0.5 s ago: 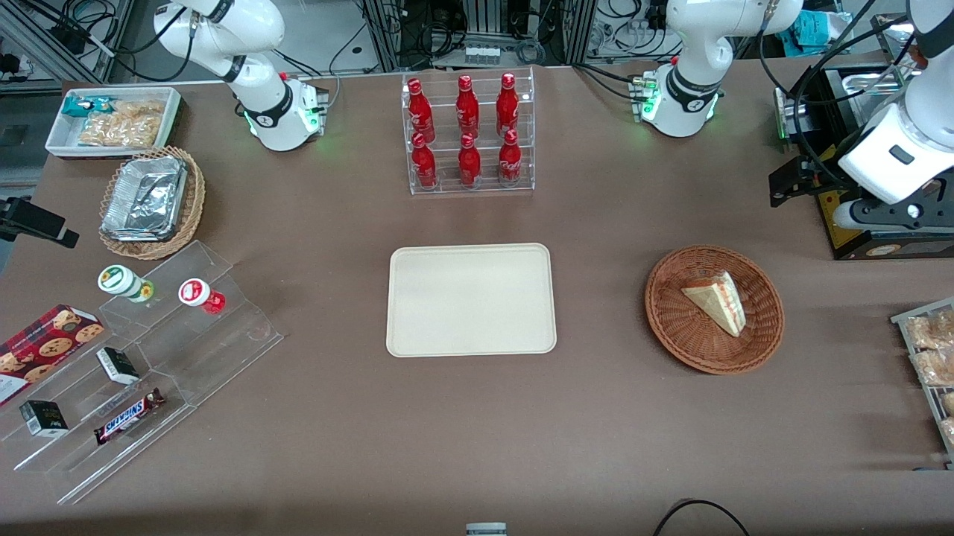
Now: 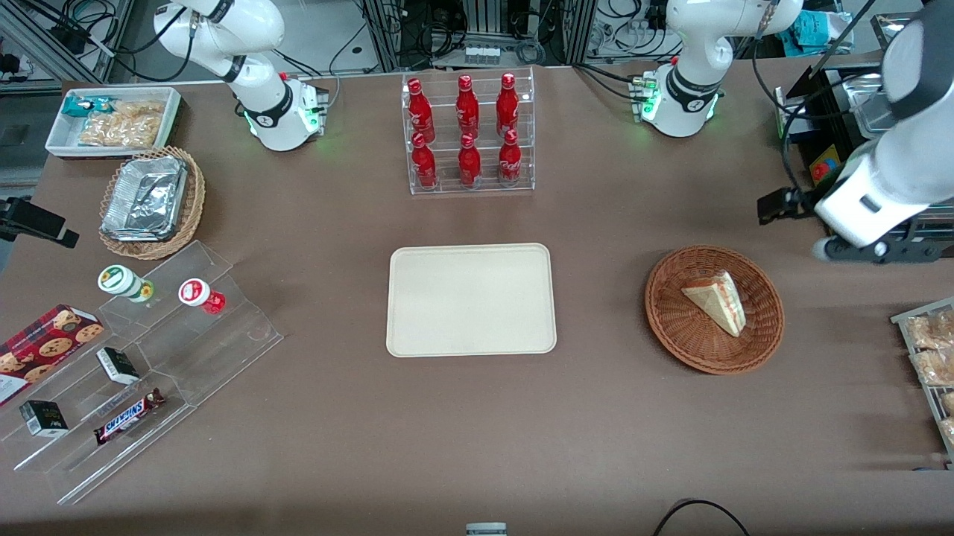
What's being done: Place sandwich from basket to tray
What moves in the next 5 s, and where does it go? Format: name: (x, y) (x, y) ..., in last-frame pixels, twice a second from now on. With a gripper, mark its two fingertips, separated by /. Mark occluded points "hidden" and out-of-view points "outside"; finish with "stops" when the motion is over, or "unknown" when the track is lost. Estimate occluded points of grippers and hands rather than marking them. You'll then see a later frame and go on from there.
triangular sandwich: (718, 302) (718, 302) (718, 302) (718, 305) (718, 307) (713, 295) (662, 304) (559, 313) (492, 307) (470, 302) (468, 301)
gripper: (763, 219)/(822, 220) (733, 260)/(782, 259) (721, 279)/(757, 260) (717, 294)/(739, 263) (708, 298)/(721, 278) (716, 283)/(720, 277) (661, 278)/(667, 275) (555, 288)/(561, 286) (481, 285)/(487, 283) (464, 283)/(470, 281) (456, 285)/(476, 280)

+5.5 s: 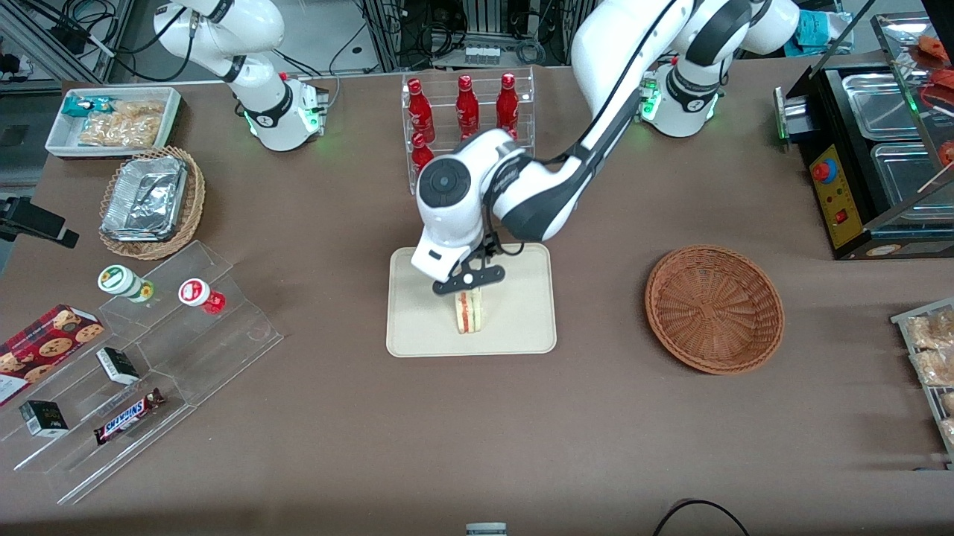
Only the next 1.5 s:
gripper: (444, 271)/(486, 260) (525, 272)/(568, 259) (632, 250)/(681, 243) (718, 205)/(772, 205)

